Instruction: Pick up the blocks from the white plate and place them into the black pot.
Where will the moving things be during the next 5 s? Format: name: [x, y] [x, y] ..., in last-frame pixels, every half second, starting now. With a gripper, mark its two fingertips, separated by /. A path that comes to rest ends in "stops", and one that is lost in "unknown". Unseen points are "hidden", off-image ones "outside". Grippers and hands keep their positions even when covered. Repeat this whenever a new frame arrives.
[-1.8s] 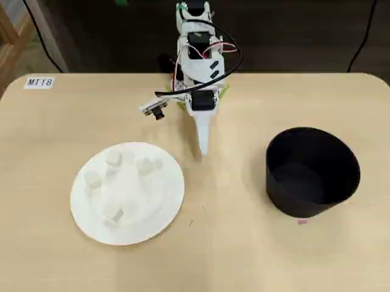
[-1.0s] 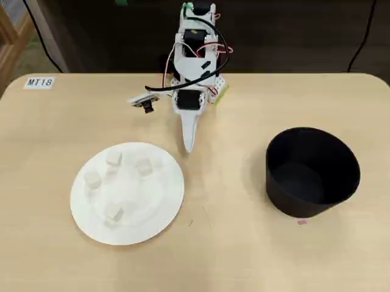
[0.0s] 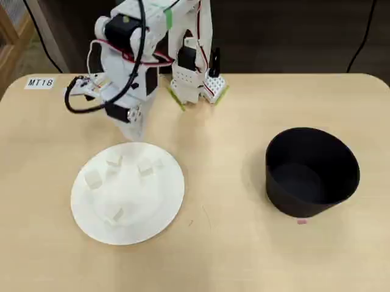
white cube: [113, 213] [113, 213] [113, 213] [113, 213] [114, 206] [115, 195] [117, 184] [285, 117] [317, 138] [317, 196] [316, 192]
gripper: [137, 138]/[137, 138] [125, 170]/[124, 172] [124, 181]/[100, 207] [120, 197]/[97, 222] [120, 201]/[101, 223] [115, 208]/[108, 216] [93, 192]/[84, 198] [283, 121]/[292, 121] [318, 141]/[328, 141] [310, 155]/[334, 155] [219, 148]/[219, 148]

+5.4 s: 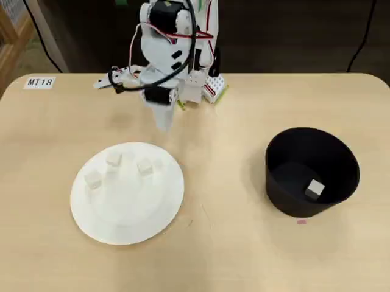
white cube: [144, 167] [144, 167] [144, 167] [144, 167] [144, 167] hidden [142, 167] [157, 157] [242, 137] [328, 145] [310, 182]
gripper: [165, 131]/[165, 131] [155, 134]/[155, 134] [146, 143]/[146, 143] [146, 147]/[148, 156] [144, 146]/[147, 174] [150, 148]/[155, 174] [148, 153]/[149, 161] [132, 162]/[129, 170] [259, 133]/[263, 135] [331, 144]/[342, 145] [315, 154]/[337, 159]

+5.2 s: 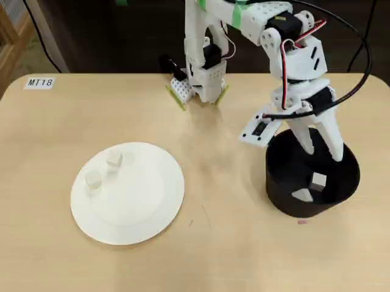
white cube: [303, 196] [300, 192] [299, 189] [299, 189] [299, 189] [299, 189] [299, 189] [299, 189] [299, 189] [299, 189] [295, 186]
white cube: [114, 159] [114, 159] [114, 159] [114, 159] [114, 159] [114, 159] [114, 160] [115, 162] [159, 158] [266, 143] [309, 153]
gripper: [316, 152]/[341, 158] [224, 148]/[224, 148] [135, 124]/[135, 124] [122, 139]/[122, 139] [119, 140]/[107, 161] [124, 146]/[113, 167] [123, 150]/[114, 167] [118, 156]/[114, 162] [122, 168]/[117, 173] [271, 146]/[276, 146] [321, 149]/[329, 148]

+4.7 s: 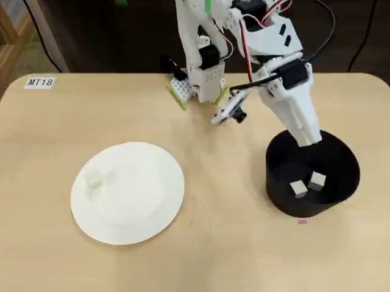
white cube: [299, 189] [293, 184] [287, 180] stops
white cube: [308, 137] [309, 163] [310, 188] [311, 197] stops
white cube: [93, 179] [93, 179] [93, 179] [93, 179] [93, 179] [93, 179] [93, 179] [112, 176] [159, 168] [207, 159] [286, 146]
gripper: [308, 142]/[315, 141] [321, 151]/[329, 150] [316, 152]/[326, 151] [186, 152]/[186, 152] [126, 143]/[126, 143] [109, 157]/[84, 170] [106, 173]/[80, 188] [103, 174]/[82, 186] [99, 183]/[91, 188] [195, 164]/[195, 165] [317, 137]/[326, 135]

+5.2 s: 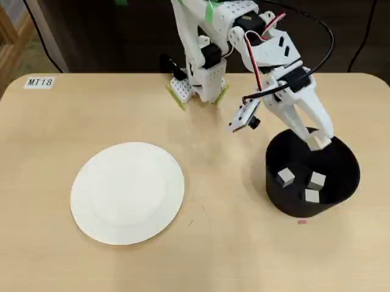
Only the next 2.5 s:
white cube: [311, 196] [305, 194] [298, 191] [294, 189] stops
white cube: [318, 141] [314, 164] [310, 187] [308, 201] stops
gripper: [315, 141]/[337, 135] [267, 139]/[268, 139] [192, 132]/[192, 132] [193, 146]/[193, 146] stops

